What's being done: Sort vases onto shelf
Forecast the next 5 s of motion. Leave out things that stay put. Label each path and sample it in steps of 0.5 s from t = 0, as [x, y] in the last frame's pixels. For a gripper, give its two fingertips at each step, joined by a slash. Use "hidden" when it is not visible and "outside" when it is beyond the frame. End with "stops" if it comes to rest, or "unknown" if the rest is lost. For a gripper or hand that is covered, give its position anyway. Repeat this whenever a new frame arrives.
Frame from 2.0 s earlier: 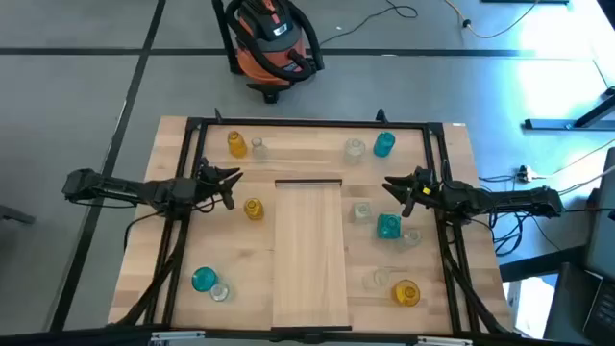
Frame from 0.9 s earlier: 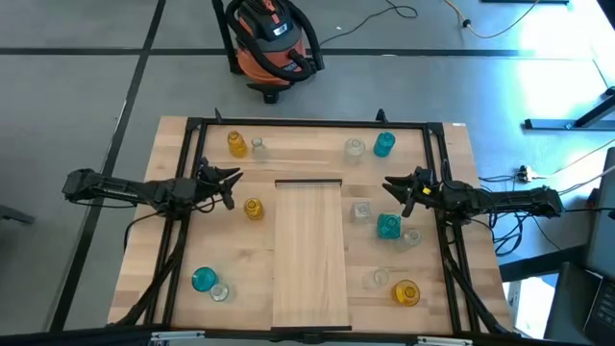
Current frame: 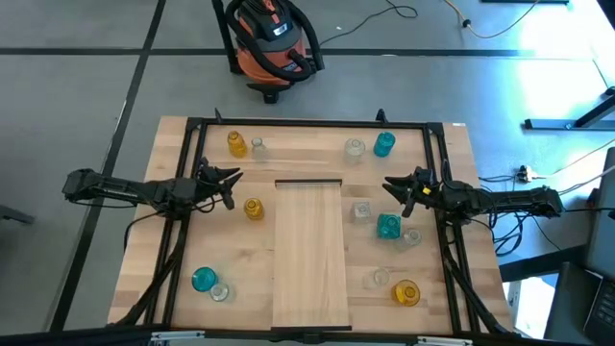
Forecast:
round clear glass vase: [354, 151] [354, 151] [354, 151] [354, 151] [354, 151] [354, 151] [354, 151] [354, 151] [349, 152] [328, 155] [316, 180]
robot's left gripper: [241, 170]/[243, 173] [241, 170]/[243, 173] [243, 172]/[245, 175] [210, 137]/[209, 138] [195, 117]/[196, 121] [211, 121]/[211, 124] [221, 123]/[221, 126] [220, 123]/[221, 125] [220, 122]/[221, 125] stops
robot's right gripper: [383, 184]/[385, 180] [391, 172]/[389, 172] [426, 145]/[420, 145] [371, 117]/[376, 112] [357, 121]/[361, 116] [363, 129]/[368, 126] [361, 135]/[366, 132] [357, 147]/[362, 144] [360, 150]/[361, 149] [336, 144]/[336, 144] [318, 182]/[318, 182]

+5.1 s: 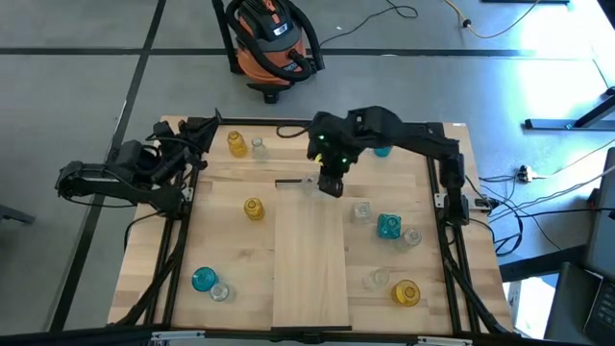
round clear glass vase: [314, 186] [314, 199] [312, 201] stops
square teal glass vase: [388, 227] [388, 227] [388, 227] [388, 227] [388, 227] [388, 227] [388, 227] [388, 227] [389, 228] [384, 231] [356, 240]
robot's left gripper: [219, 118]/[220, 121] [221, 120]/[222, 123] [222, 121]/[223, 123] [222, 121]/[223, 124] [222, 121]/[223, 124] [224, 123]/[225, 126] [237, 140]/[238, 143] [248, 167]/[250, 170] [248, 166]/[249, 168] [247, 163]/[248, 165] [246, 159]/[247, 162]
robot's right gripper: [320, 184]/[320, 184] [318, 194]/[318, 194] [316, 198]/[316, 194] [310, 197]/[311, 191] [318, 182]/[319, 176] [362, 186]/[363, 179] [387, 205]/[390, 200] [397, 212]/[399, 208] [390, 226]/[392, 223] [393, 217]/[393, 217] [360, 220]/[360, 220]

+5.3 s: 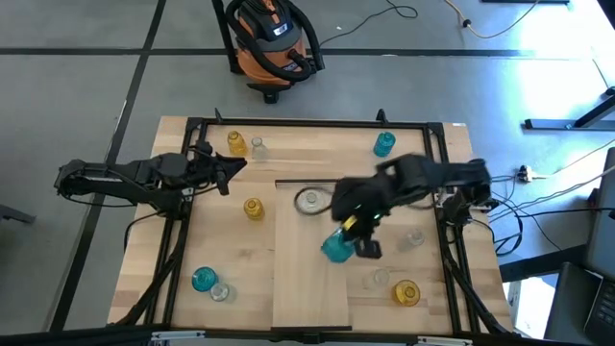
square teal glass vase: [339, 246] [318, 264] [315, 272] stops
round amber glass vase: [406, 293] [406, 293] [406, 293] [406, 293] [406, 293] [405, 293] [405, 293] [405, 293] [405, 278] [387, 229] [359, 225]
robot's left gripper: [246, 160]/[247, 162] [247, 170]/[248, 173] [247, 172]/[249, 175] [247, 171]/[248, 174] [247, 171]/[248, 174] [247, 170]/[248, 173] [247, 167]/[248, 170] stops
robot's right gripper: [343, 239]/[343, 239] [321, 259]/[321, 259] [320, 266]/[319, 262] [316, 259]/[315, 250] [326, 242]/[327, 232] [390, 268]/[395, 260] [410, 297]/[417, 292] [410, 294]/[417, 290] [406, 283]/[407, 282] [394, 225]/[394, 225] [343, 217]/[343, 217]

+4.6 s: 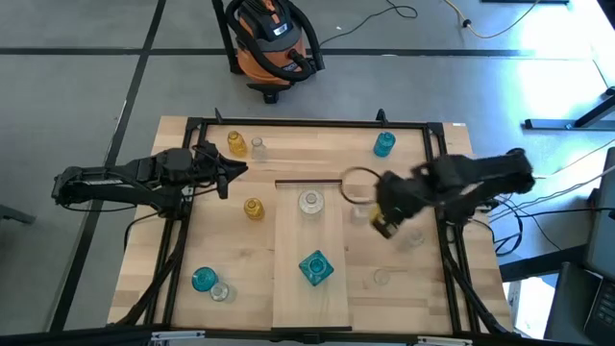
round amber glass vase: [382, 217] [353, 227] [323, 237] [311, 238] stops
small square clear vase: [361, 212] [361, 212] [361, 212] [361, 212] [361, 212] [361, 212] [361, 212] [361, 212] [361, 212] [361, 209] [355, 195]
robot's right gripper: [384, 218]/[384, 218] [339, 224]/[339, 224] [319, 237]/[319, 237] [315, 235]/[316, 234] [314, 233]/[315, 230] [312, 224]/[316, 218] [349, 199]/[354, 193] [365, 203]/[370, 200] [364, 208]/[370, 205] [365, 209]/[366, 209] [362, 184]/[362, 184]

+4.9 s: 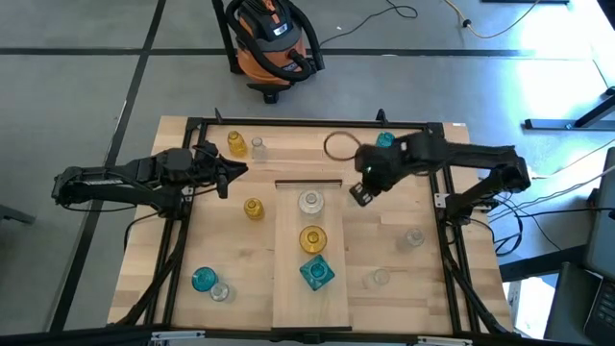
small square clear vase: [360, 196] [334, 190] [331, 198] [329, 203] stops
tall textured clear vase: [410, 240] [410, 240] [410, 240] [410, 240] [410, 240] [410, 240] [410, 240] [410, 240] [410, 240] [407, 237] [382, 210]
robot's right gripper: [364, 189]/[364, 189] [343, 186]/[343, 186] [341, 195]/[341, 195] [335, 199]/[335, 199] [334, 199]/[337, 198] [338, 192]/[343, 190] [371, 213]/[376, 210] [409, 229]/[421, 228] [412, 237]/[425, 236] [407, 238]/[412, 237] [384, 212]/[388, 210]

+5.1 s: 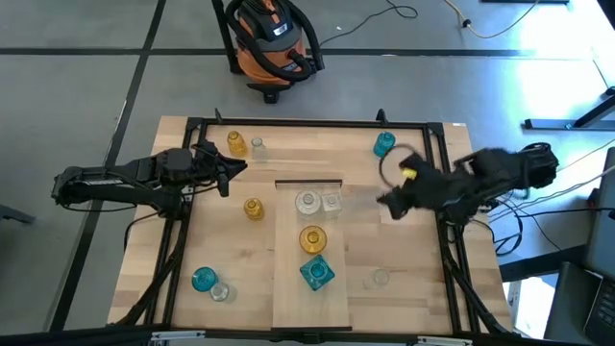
tall textured clear vase: [372, 200] [308, 171] [293, 158] [293, 157] [293, 157] [288, 162] [279, 171] [271, 181] [273, 188] [278, 194] [279, 191]
robot's left gripper: [246, 162]/[248, 165] [248, 165]/[249, 168] [250, 165]/[250, 170] [276, 138]/[279, 159] [303, 150]/[303, 171] [301, 151]/[302, 168] [288, 148]/[291, 163] [276, 174]/[279, 189] [286, 184]/[288, 198] [288, 189]/[288, 205] [288, 186]/[289, 203]
robot's right gripper: [379, 197]/[383, 194] [323, 169]/[326, 164] [305, 155]/[307, 150] [305, 152]/[306, 147] [303, 153]/[305, 148] [302, 155]/[305, 146] [325, 128]/[331, 113] [340, 112]/[344, 99] stops

